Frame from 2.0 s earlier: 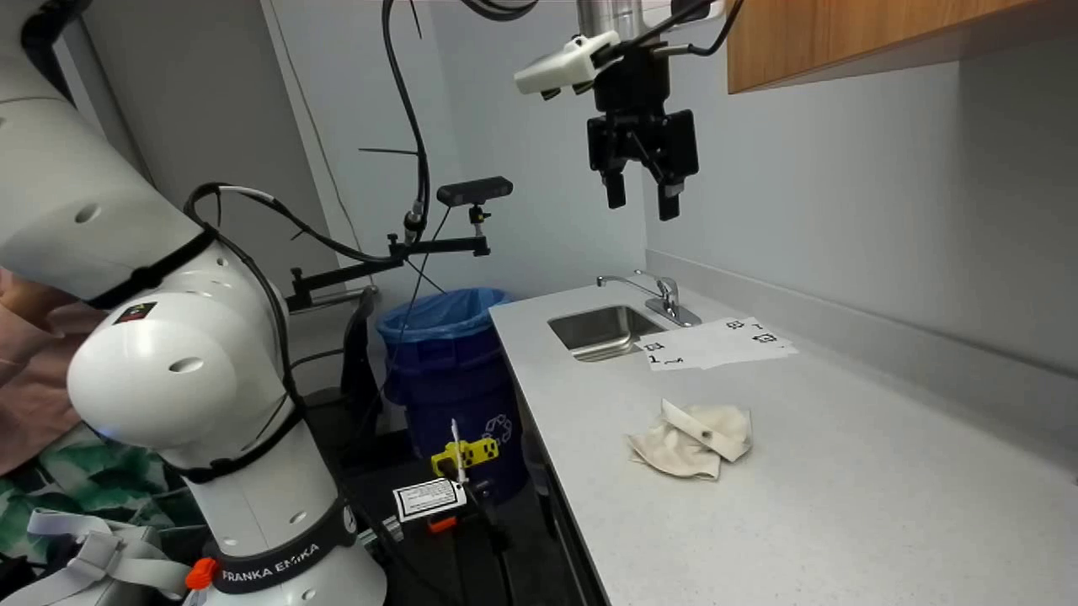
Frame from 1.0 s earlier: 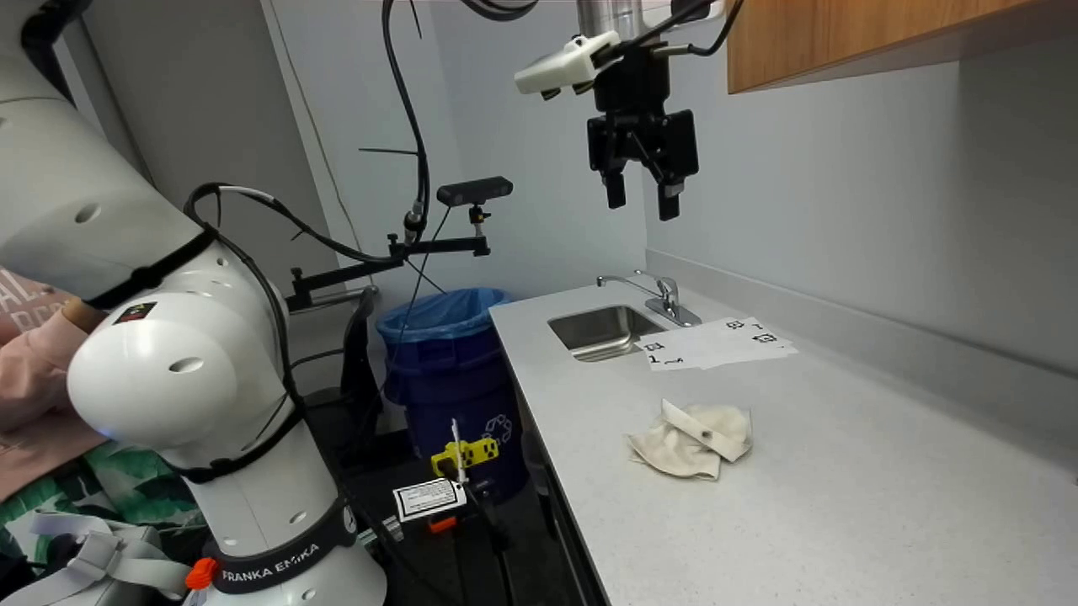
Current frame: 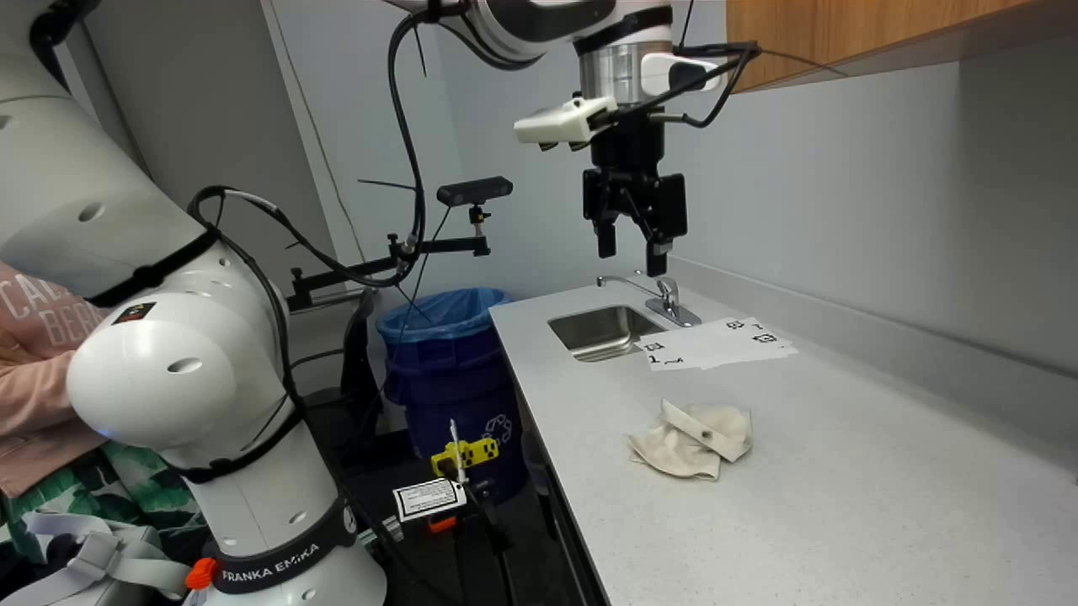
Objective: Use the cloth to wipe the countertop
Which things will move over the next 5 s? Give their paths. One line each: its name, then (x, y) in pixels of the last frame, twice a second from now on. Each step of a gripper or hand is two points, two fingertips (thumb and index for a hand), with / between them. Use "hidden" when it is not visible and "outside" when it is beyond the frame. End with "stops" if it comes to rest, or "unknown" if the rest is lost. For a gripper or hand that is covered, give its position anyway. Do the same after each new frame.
cream cloth: (691, 441) (691, 441) (691, 441) (691, 441) (691, 441) (691, 441) (691, 441) (693, 442) (696, 444) (701, 442) (735, 433)
gripper: (657, 273)/(611, 257) (675, 340)/(627, 324) (699, 363)/(650, 353) (702, 368)/(654, 358) (704, 376)/(655, 363) (701, 396)/(654, 379) (706, 415)/(660, 397) (718, 430)/(672, 411) (728, 440)/(684, 421) (736, 439)/(716, 430) (761, 420)/(757, 419)

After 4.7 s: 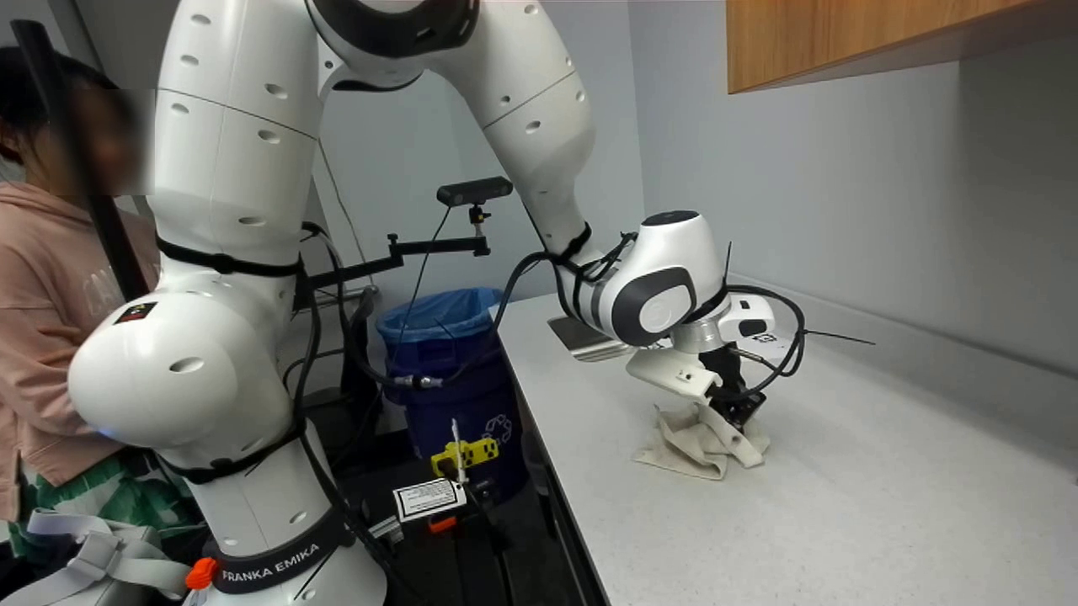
cream cloth: (702, 441) (751, 428) (789, 420) (796, 431) (794, 449) (788, 465) (800, 484) (835, 511) (816, 500) (763, 464) (709, 420)
operator's hand: outside outside outside outside outside outside outside outside (310, 365)/(330, 384) (309, 346)/(326, 356) (304, 359)/(324, 370)
gripper: (736, 435)/(727, 431) (783, 406)/(779, 406) (822, 375)/(818, 375) (799, 398)/(796, 397) (812, 426)/(809, 425) (808, 457)/(805, 455) (818, 477)/(815, 474) (871, 514)/(867, 511) (843, 497)/(840, 495) (772, 450)/(769, 448) (716, 407)/(714, 405)

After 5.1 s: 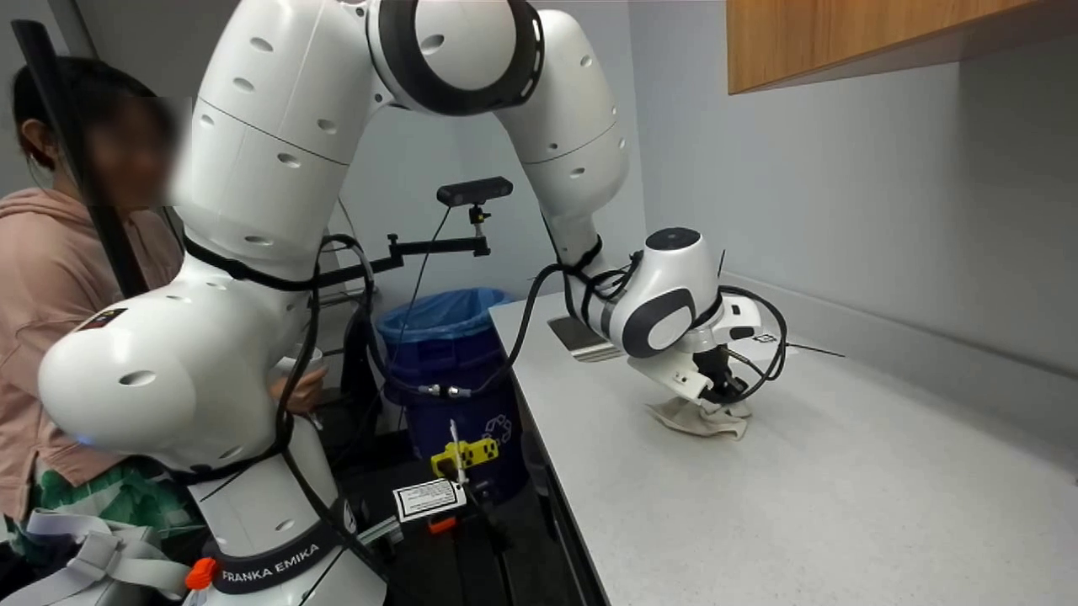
cream cloth: (702, 414) (775, 458) (788, 464) (767, 452) (762, 449) (762, 449) (803, 470) (821, 477) (785, 456) (701, 408) (675, 397)
operator's hand: (303, 360)/(323, 372) outside outside (291, 343)/(305, 350) outside outside outside outside (305, 355)/(325, 370) (296, 340)/(308, 351) (293, 370)/(310, 384)
gripper: (719, 407)/(716, 406) (790, 443)/(786, 441) (861, 499)/(857, 497) (805, 460)/(802, 458) (713, 406)/(710, 405) (745, 421)/(742, 420) (846, 470)/(842, 468) (851, 483)/(847, 480) (797, 457)/(793, 455) (709, 405)/(707, 403) (688, 396)/(686, 394)

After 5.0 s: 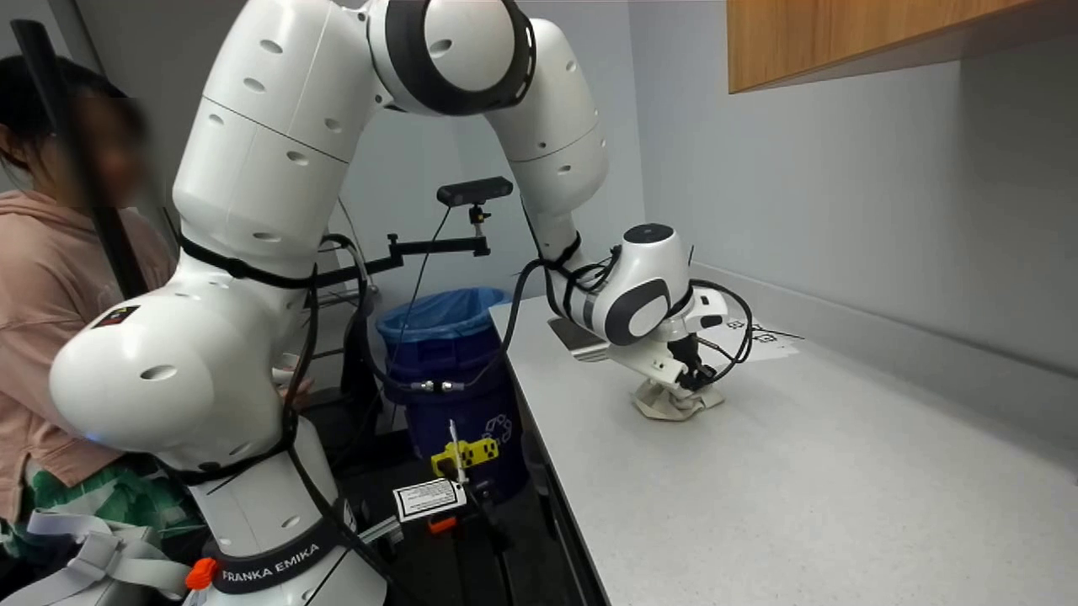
cream cloth: (675, 397) (757, 450) (807, 492) (776, 473) (709, 423) (702, 422) (698, 418) (694, 409) (693, 415) stops
operator's hand: (293, 370)/(310, 384) outside outside outside outside outside outside outside outside outside (88, 271)/(118, 276)
gripper: (688, 396)/(686, 394) (774, 444)/(771, 442) (840, 509)/(837, 507) (790, 470)/(787, 468) (722, 423)/(719, 421) (713, 421)/(711, 419) (709, 411)/(706, 409) (703, 395)/(700, 394) (710, 383)/(686, 375) (717, 359)/(671, 347) (700, 341)/(654, 332)

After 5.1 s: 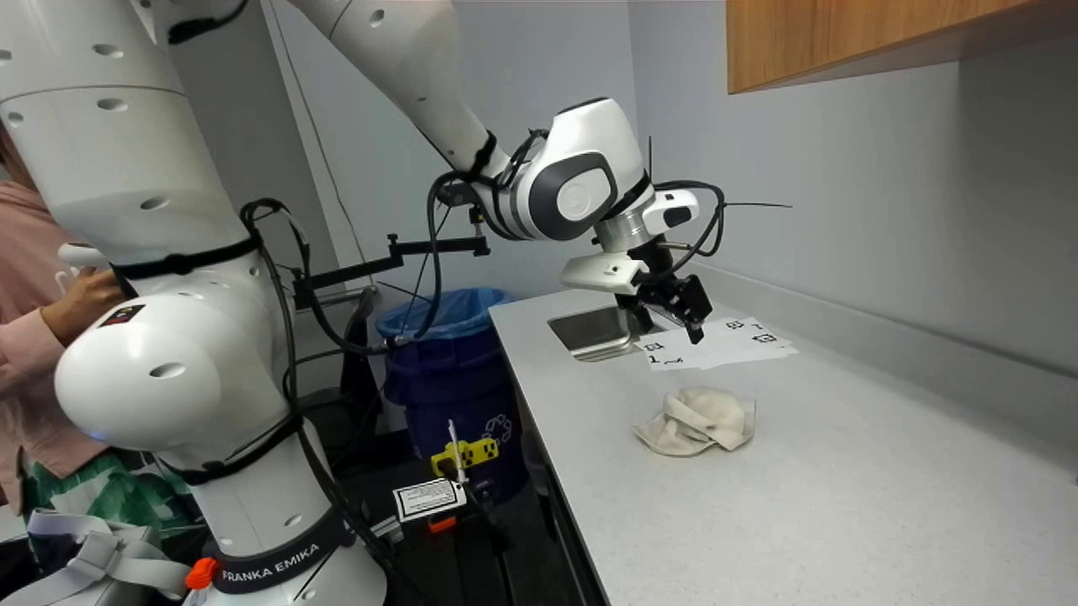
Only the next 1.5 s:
operator's hand: (88, 271)/(118, 276) (65, 272)/(103, 284) (40, 273)/(86, 289) (29, 270)/(81, 287)
gripper: (697, 339)/(651, 330) (674, 305)/(628, 303) (668, 280)/(622, 283) (667, 280)/(620, 284)

